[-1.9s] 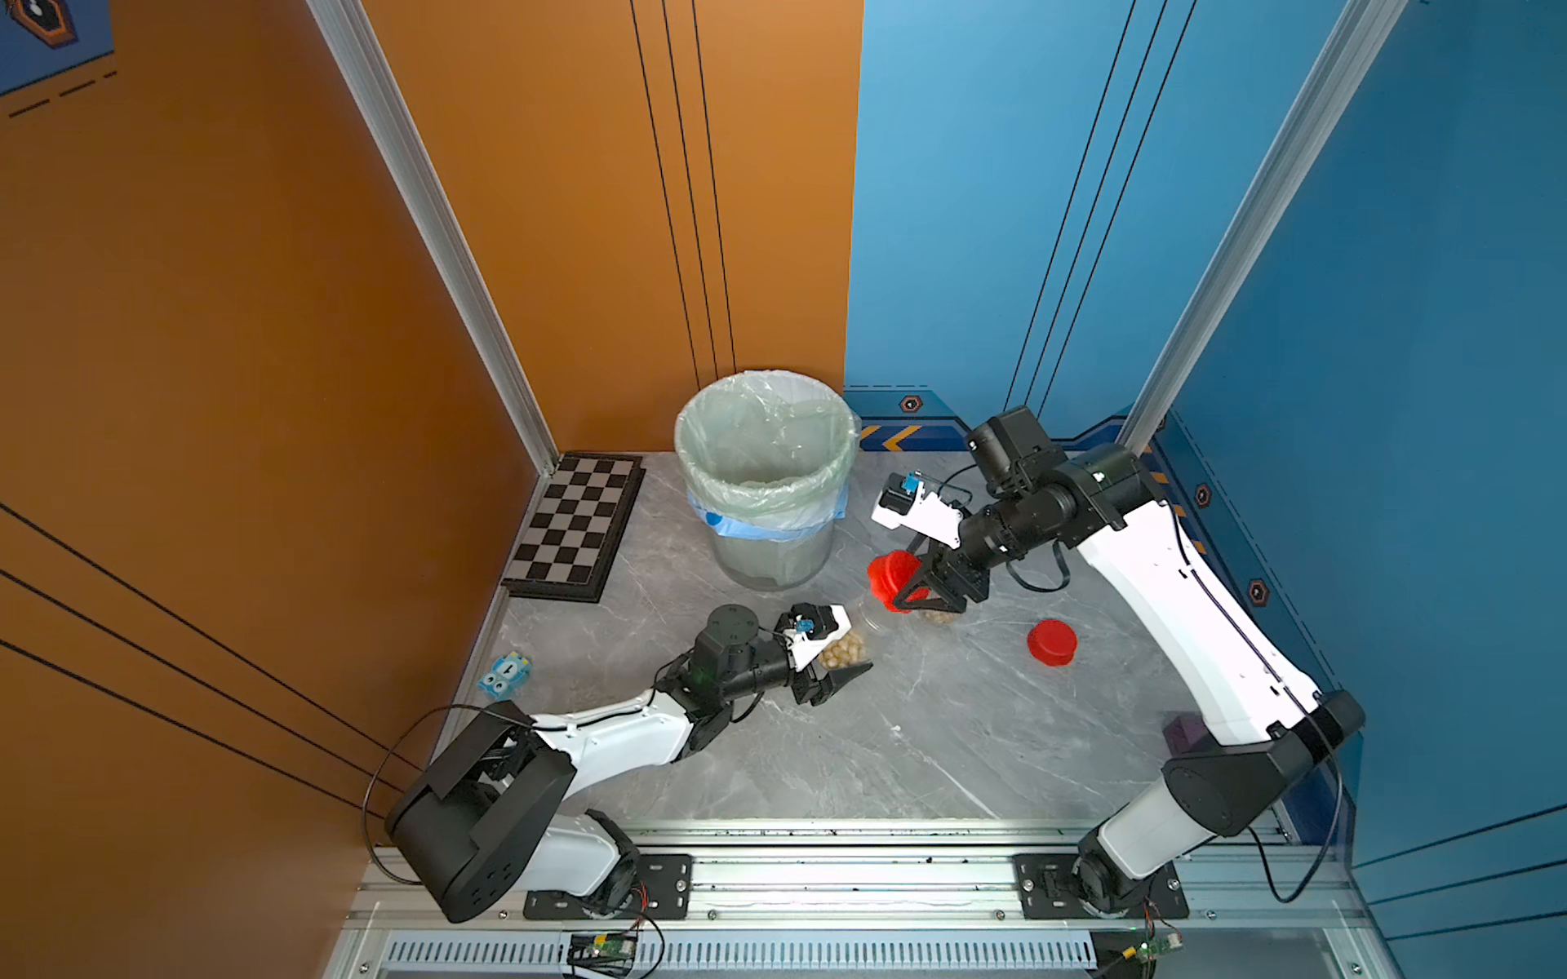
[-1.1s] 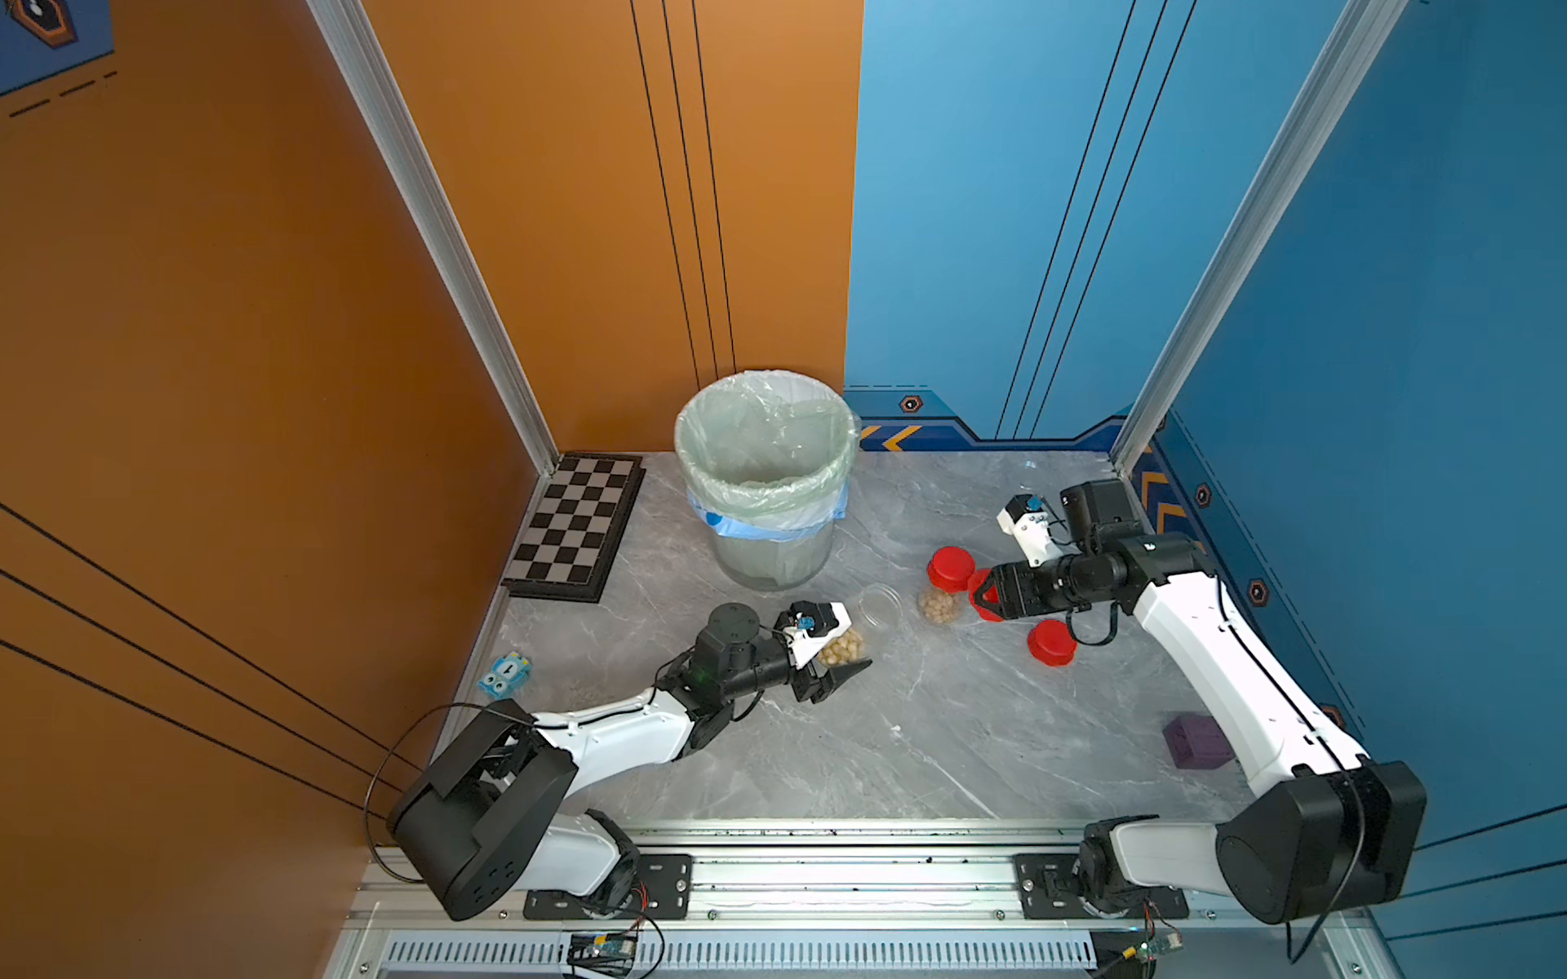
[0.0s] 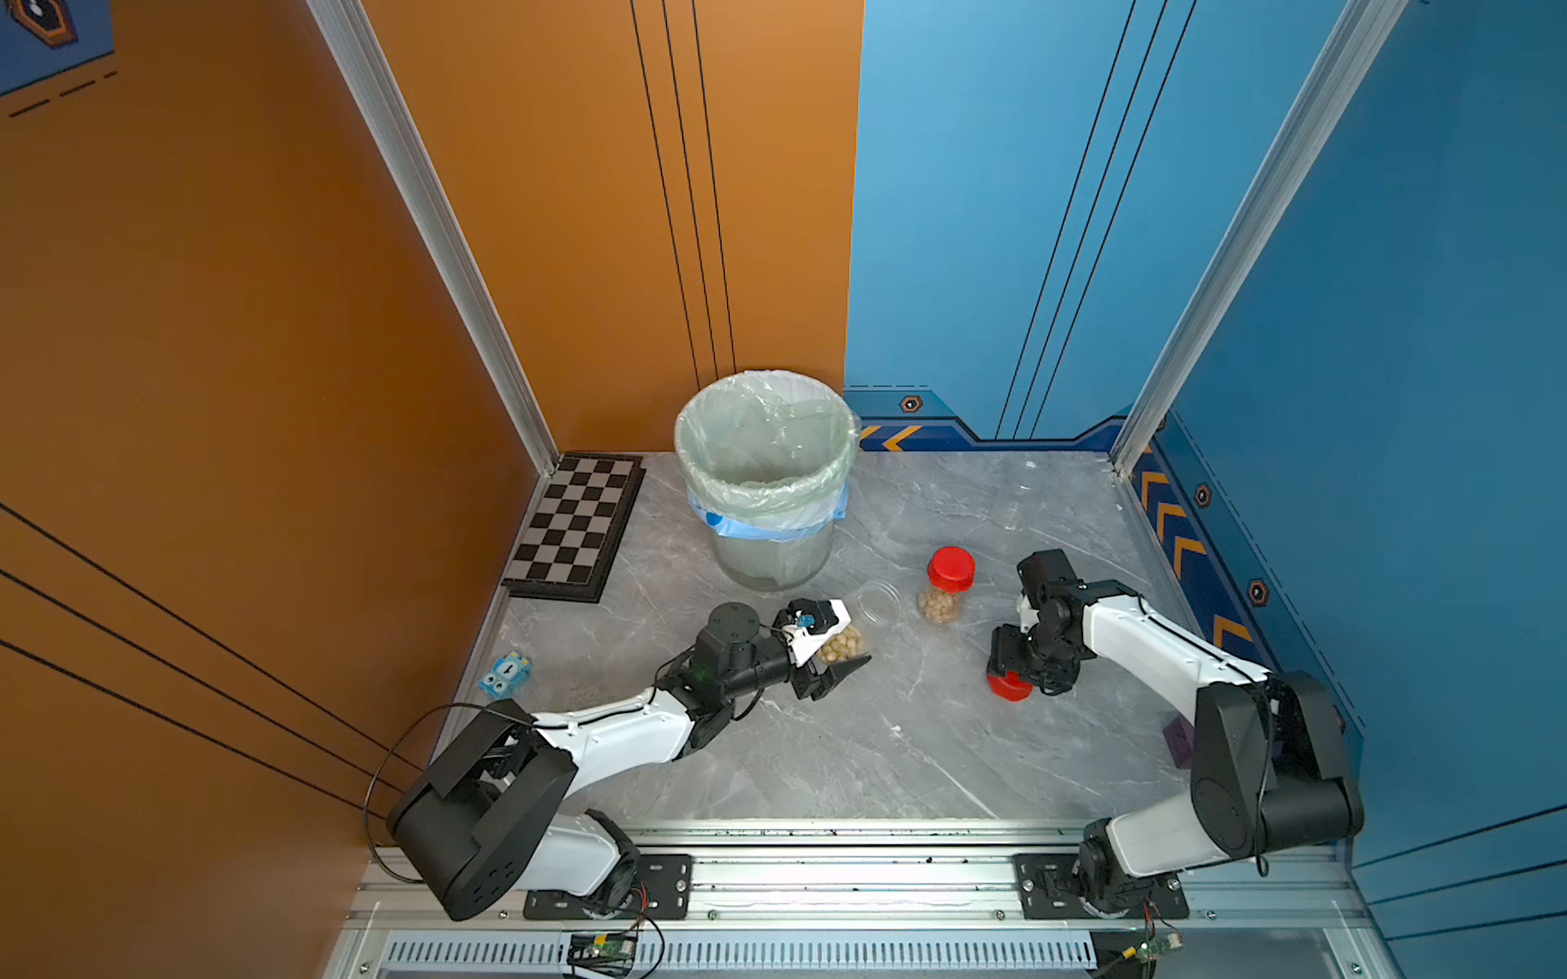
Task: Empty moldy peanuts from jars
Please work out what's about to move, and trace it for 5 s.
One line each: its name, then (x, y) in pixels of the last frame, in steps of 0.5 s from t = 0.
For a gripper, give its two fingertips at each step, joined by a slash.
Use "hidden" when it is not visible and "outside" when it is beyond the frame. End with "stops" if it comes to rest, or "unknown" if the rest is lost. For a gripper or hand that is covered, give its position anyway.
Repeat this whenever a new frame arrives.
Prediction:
open clear plastic jar: (859, 622) (859, 614) (864, 605) (816, 511) (767, 417) (754, 406) (769, 436) (787, 454) (804, 464) stops
robot's left gripper: (845, 611)/(867, 657) (843, 601)/(867, 646) (842, 591)/(866, 637) (811, 508)/(840, 554) (733, 388)/(772, 433) (706, 395)/(738, 438) (722, 399)/(739, 445) (735, 396)/(739, 442) (765, 404)/(760, 449) (767, 393)/(754, 438) (758, 385)/(740, 429)
robot's right gripper: (991, 670)/(1031, 681) (990, 676)/(1036, 688) (988, 676)/(1042, 689) (1009, 647)/(1066, 662) (1010, 641)/(1066, 654) (1008, 648)/(1062, 662) (1004, 656)/(1057, 670) (999, 660)/(1050, 674) (986, 657)/(1034, 671) (975, 655)/(1020, 668) (970, 653)/(1013, 666)

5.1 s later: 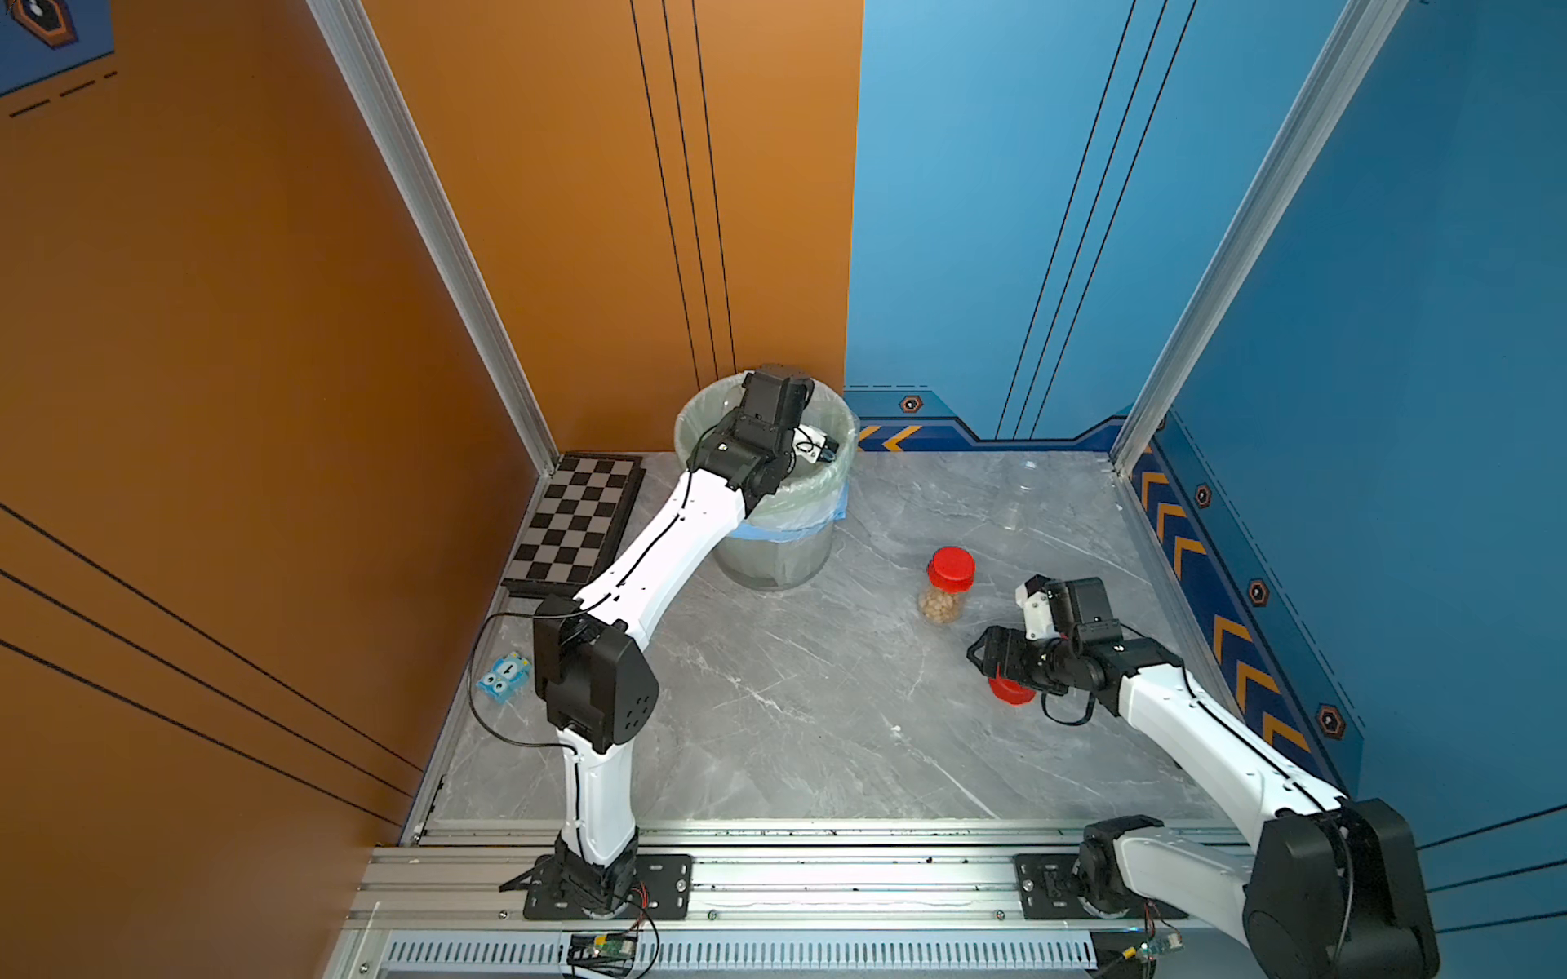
open clear plastic jar: (801, 460) (798, 455) (807, 422) (835, 387) (847, 430) (859, 471) (875, 493) (887, 496) (891, 497) (907, 489) (927, 479)
robot's left gripper: (756, 382)/(738, 427) (748, 375)/(729, 419) (734, 345)/(730, 396) (783, 367)/(801, 417) (823, 451)/(852, 494) (842, 482)/(870, 521) (858, 501)/(883, 542) (865, 505)/(890, 546) (866, 508)/(891, 549) (871, 508)/(896, 550) (874, 517)/(900, 569)
robot's right gripper: (969, 653)/(1013, 666) (966, 649)/(1008, 662) (958, 617)/(997, 629) (920, 552)/(945, 564) (888, 529)/(906, 525) (876, 539)/(902, 523) (869, 528)/(899, 511) (858, 510)/(887, 494) (854, 505)/(876, 490) (858, 503)/(883, 488) (879, 492)/(907, 481)

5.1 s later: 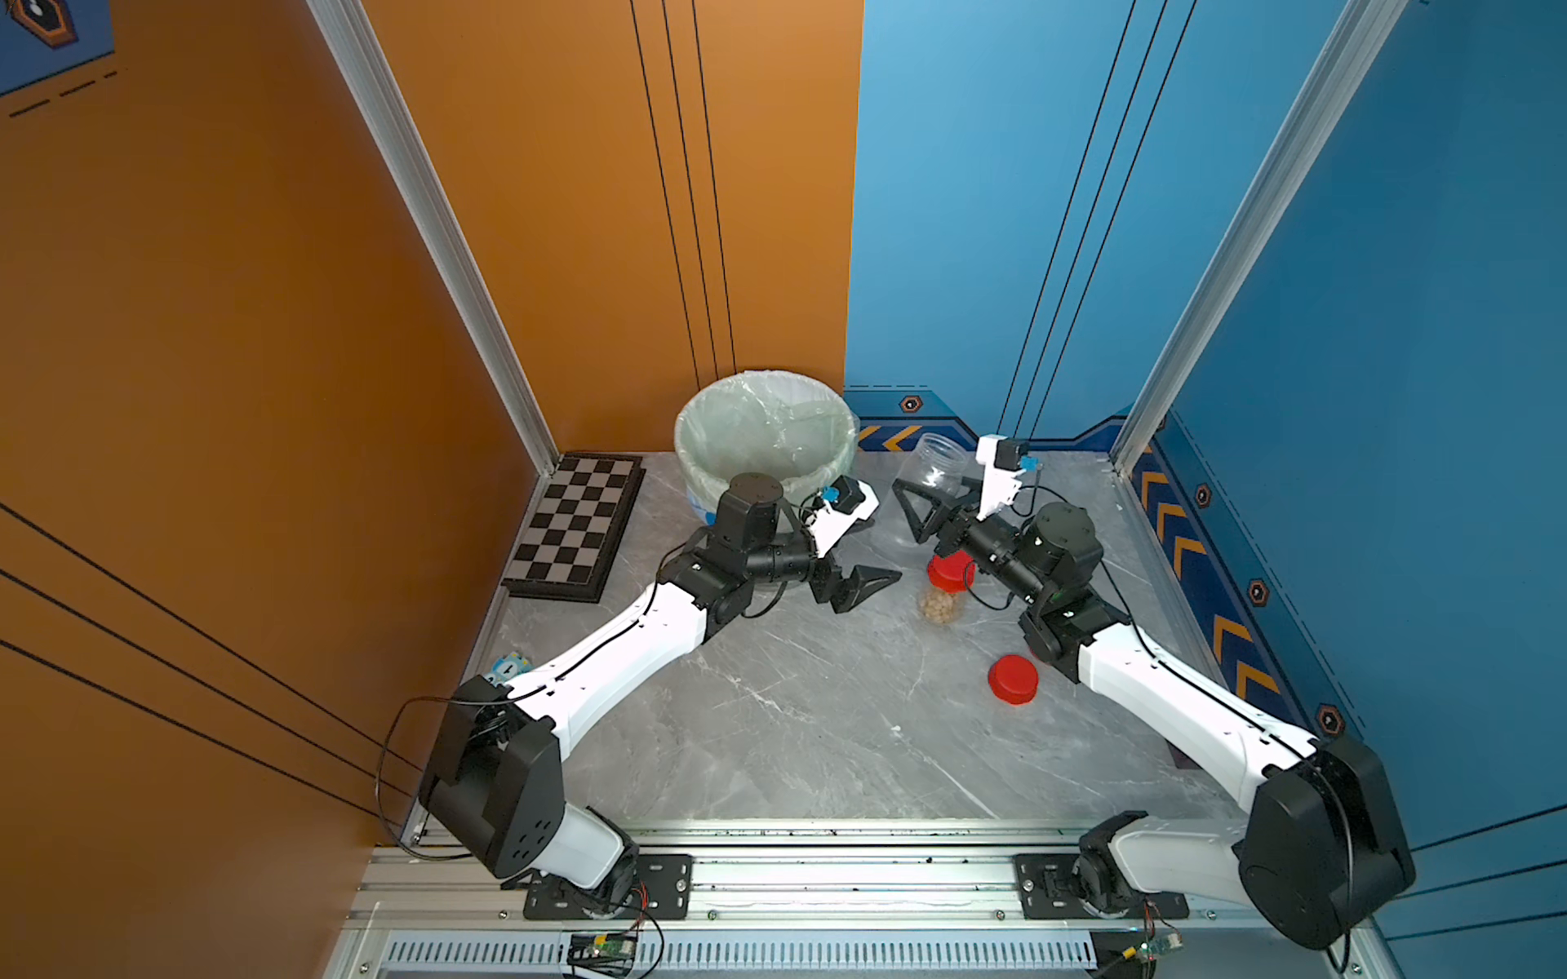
open clear plastic jar: (930, 477) (1044, 477) (1091, 511) (1089, 517) (1088, 522) (1084, 542) (1059, 568) (1054, 590) (1057, 633) (1043, 658) (1020, 672)
robot's left gripper: (874, 525)/(899, 577) (860, 526)/(888, 587) (820, 538)/(859, 593) (820, 535)/(859, 589) (815, 537)/(854, 592) (821, 534)/(859, 590) (829, 540)/(866, 598) (826, 546)/(862, 605) stops
robot's right gripper: (898, 482)/(928, 473) (1020, 474)/(1062, 481) (1053, 528)/(1091, 543) (1047, 517)/(1087, 530) (1054, 514)/(1098, 528) (1067, 553)/(1112, 576) (1048, 576)/(1091, 603) (1036, 600)/(1081, 625) (1035, 637)/(1082, 662) (1019, 669)/(1067, 691) (993, 677)/(1044, 692)

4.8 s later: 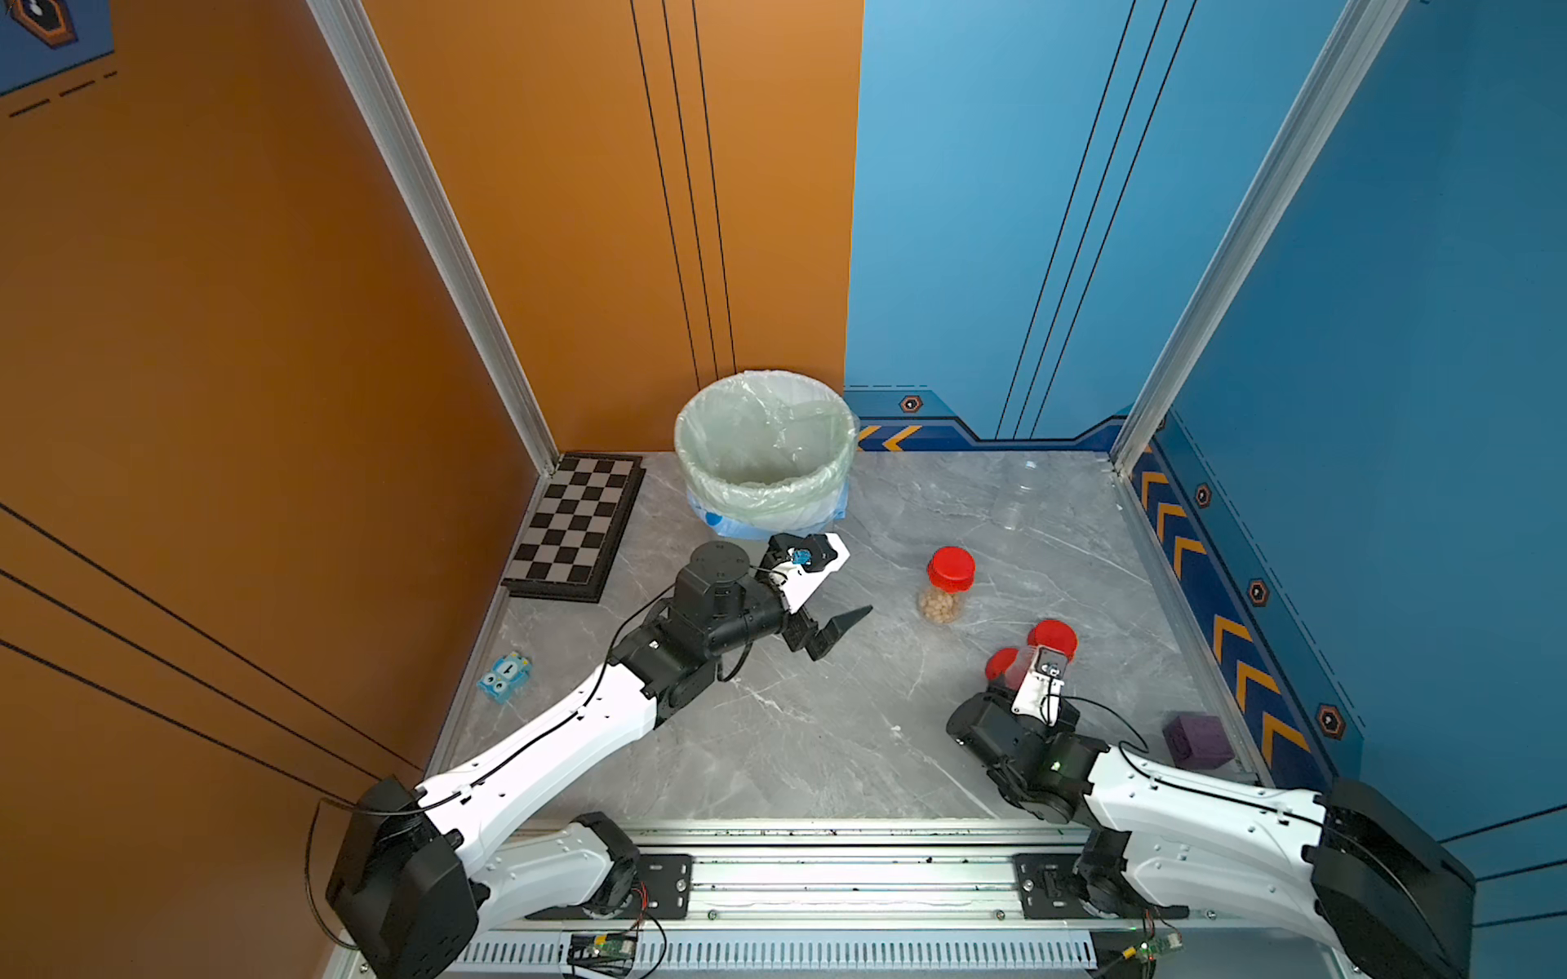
open clear plastic jar: (1028, 668) (1009, 678) (994, 681) (982, 684) (982, 685) (981, 684) (976, 677) stops
robot's right gripper: (1004, 677)/(1053, 695) (991, 679)/(1041, 693) (967, 680)/(1018, 691) (963, 676)/(1012, 690) (963, 674)/(1011, 691) (960, 675)/(1010, 692) (944, 692)/(996, 707) (930, 697)/(990, 711) (924, 705)/(987, 716) (919, 716)/(984, 721) (918, 730)/(985, 728)

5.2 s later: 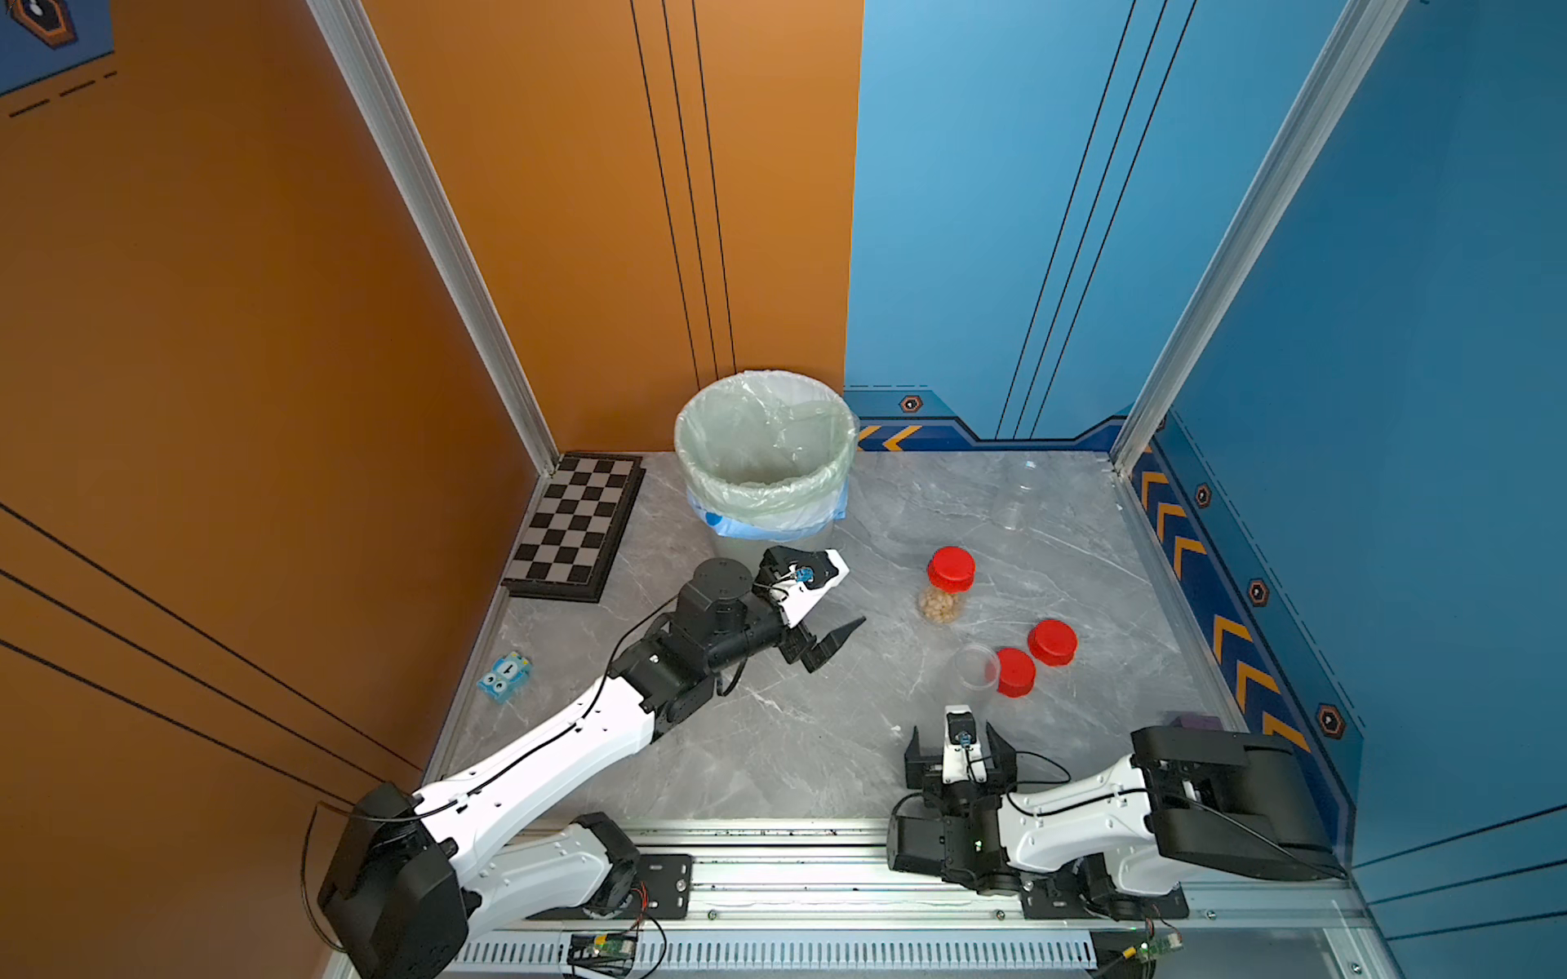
robot's left gripper: (821, 557)/(861, 619) (821, 558)/(861, 619) (819, 556)/(859, 616) (823, 536)/(864, 595) (824, 532)/(866, 590) (830, 535)/(870, 592) stops
robot's right gripper: (918, 731)/(986, 727) (915, 725)/(985, 719) (967, 668)/(1039, 672) (1002, 576)/(1071, 592) (990, 541)/(1048, 555) (956, 556)/(1004, 567) (948, 562)/(995, 567) (936, 573)/(986, 569) (925, 575)/(975, 568) stops

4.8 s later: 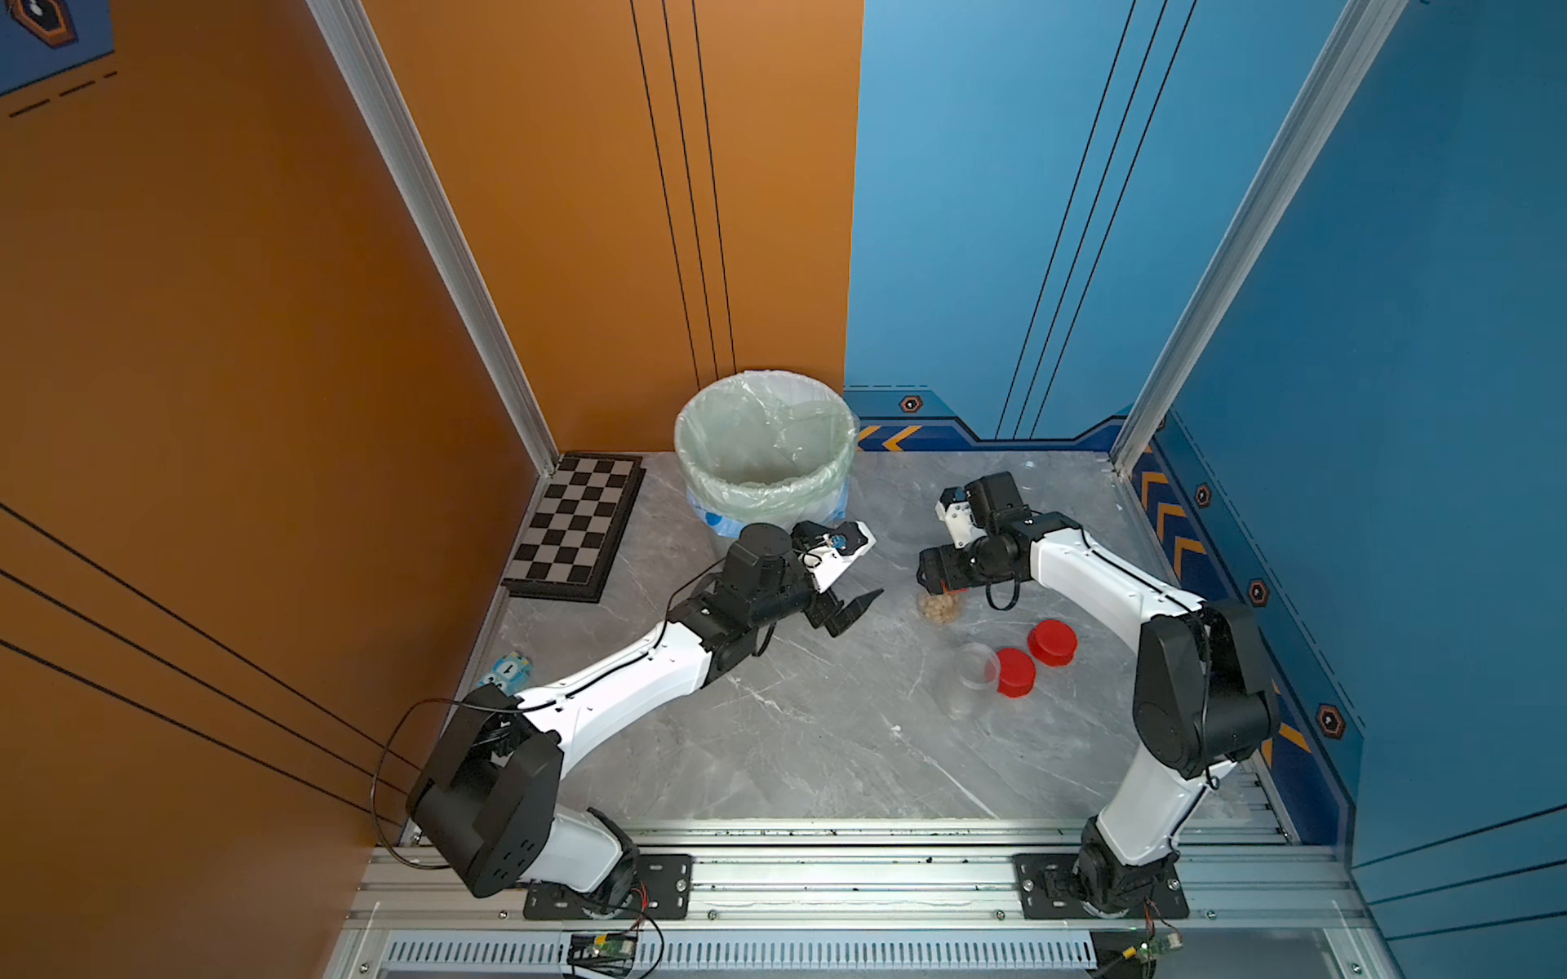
peanut jar with red lid: (945, 585) (946, 584) (947, 578) (939, 554) (926, 537) (913, 542) (910, 544) (909, 545) (908, 546) (907, 550) (902, 561)
robot's left gripper: (842, 535)/(879, 591) (842, 534)/(879, 590) (841, 531)/(878, 587) (854, 534)/(887, 591) (872, 535)/(901, 593) (882, 522)/(911, 581) (887, 522)/(916, 581) (890, 527)/(914, 576) (893, 530)/(914, 575) (892, 532)/(913, 577) (883, 544)/(904, 589)
robot's right gripper: (920, 578)/(968, 569) (925, 579)/(962, 571) (929, 573)/(967, 570) (932, 537)/(966, 543) (918, 515)/(948, 525) (900, 521)/(929, 529) (897, 524)/(925, 533) (894, 525)/(921, 533) (895, 526)/(922, 533) (894, 519)/(926, 530) (907, 504)/(944, 517)

